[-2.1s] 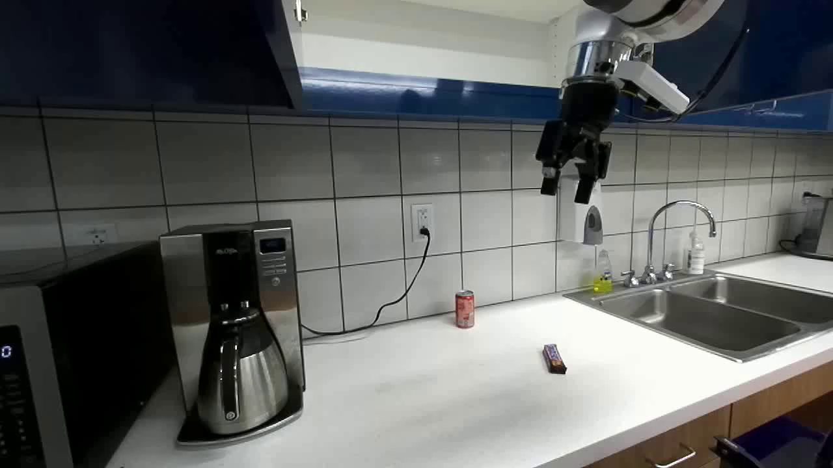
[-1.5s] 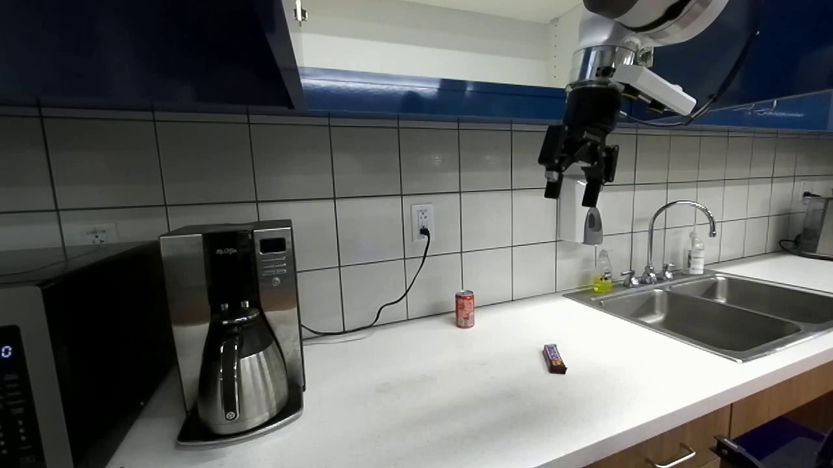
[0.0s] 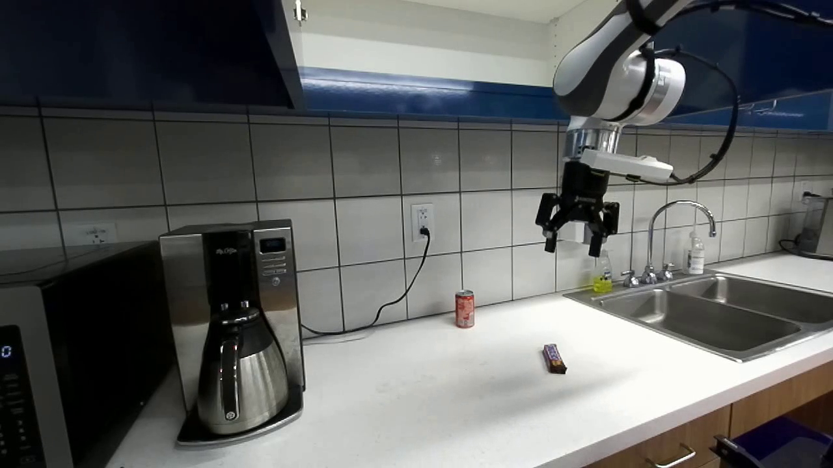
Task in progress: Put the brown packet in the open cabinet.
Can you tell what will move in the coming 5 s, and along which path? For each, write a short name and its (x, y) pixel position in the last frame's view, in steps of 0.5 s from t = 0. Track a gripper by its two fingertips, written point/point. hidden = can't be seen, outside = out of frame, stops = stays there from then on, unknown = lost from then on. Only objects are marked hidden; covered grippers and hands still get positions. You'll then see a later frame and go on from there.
gripper: (592, 256)/(552, 253) (586, 282)/(548, 281) (580, 303)/(544, 303) (576, 321)/(541, 322) (576, 334)/(542, 337) (576, 344)/(540, 344) (575, 345)/(538, 344) (572, 349)/(534, 347) (569, 353)/(532, 351) stops

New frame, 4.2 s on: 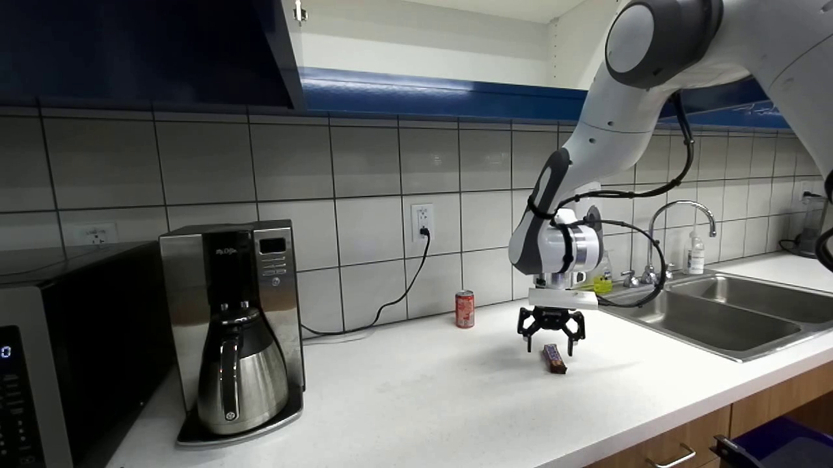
brown snack packet: (554, 359) (552, 358) (550, 358) (548, 358) (541, 346) (542, 329) (551, 313) (560, 300) (570, 259) (575, 184) (572, 113)
gripper: (568, 354)/(531, 352) (567, 356)/(530, 354) (562, 360)/(533, 359) (554, 360)/(541, 359) (547, 351)/(534, 350) (545, 326)/(533, 327) (554, 320)/(542, 321) (563, 310)/(552, 312) (570, 265)/(558, 267) (578, 182)/(566, 182) (570, 115)/(558, 114)

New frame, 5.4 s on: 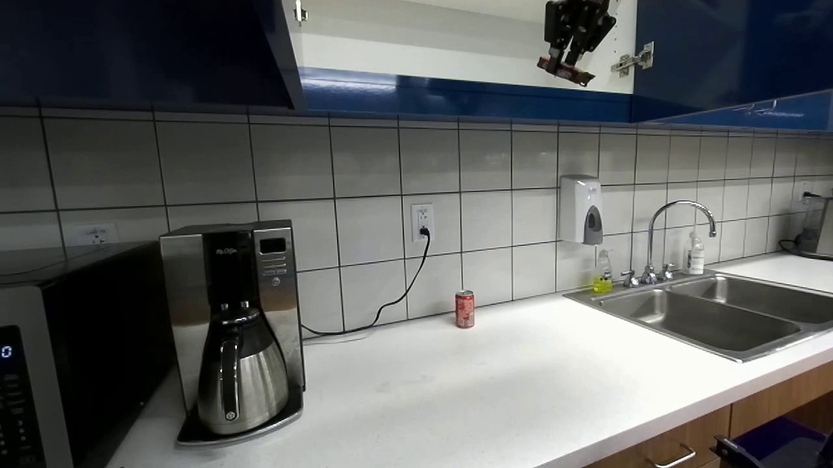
brown snack packet: (566, 72) (543, 51) (523, 50) (504, 51) (496, 58) (491, 67) (488, 74) (487, 77) stops
gripper: (564, 75)/(552, 74) (543, 54)/(531, 52) (522, 52)/(511, 50) (505, 56)/(493, 54) (497, 62)/(486, 60) (493, 70)/(482, 69) (489, 79)/(478, 79) (487, 83)/(475, 82) (498, 78)/(469, 77) (503, 70)/(471, 68) (508, 53)/(475, 49)

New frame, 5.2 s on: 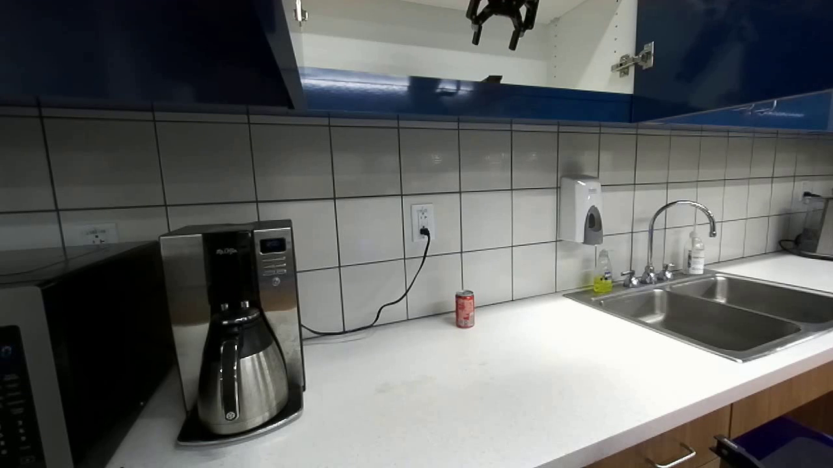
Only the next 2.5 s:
gripper: (510, 49)/(477, 45) (521, 44)/(487, 38) (547, 48)/(512, 40) (566, 85)/(533, 78) (580, 143)/(548, 139) (593, 206)/(563, 206)

